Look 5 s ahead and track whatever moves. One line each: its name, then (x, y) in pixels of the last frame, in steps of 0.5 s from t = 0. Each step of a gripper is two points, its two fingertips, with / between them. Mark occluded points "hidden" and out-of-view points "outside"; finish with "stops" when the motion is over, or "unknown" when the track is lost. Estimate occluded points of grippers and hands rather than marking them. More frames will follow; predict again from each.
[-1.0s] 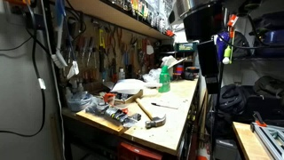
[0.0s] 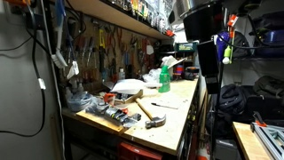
gripper: (211, 81)/(213, 92) (210, 82)/(209, 92) (208, 96)/(204, 103) (188, 89)/(180, 90) (192, 100)/(185, 99) (193, 101)/(185, 100) (183, 93)/(177, 95) (172, 88)/(167, 92) (169, 93)/(164, 98) (167, 99)/(163, 103) (164, 102)/(161, 105)

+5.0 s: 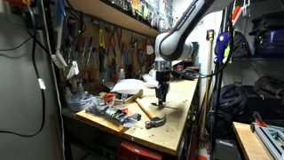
pen with black cap: (164, 106) (164, 106) (163, 105) (161, 99) (152, 91) (139, 92) (135, 96) (130, 100) (125, 104) stops
gripper: (164, 102)/(161, 105) (161, 104)/(159, 106) (158, 104)/(158, 104) (157, 98)/(157, 98) (147, 89)/(146, 90) (134, 92)/(133, 92) (128, 101)/(126, 101) (123, 107)/(122, 107) (121, 109)/(120, 109) (121, 107)/(114, 107) (132, 98)/(121, 100)

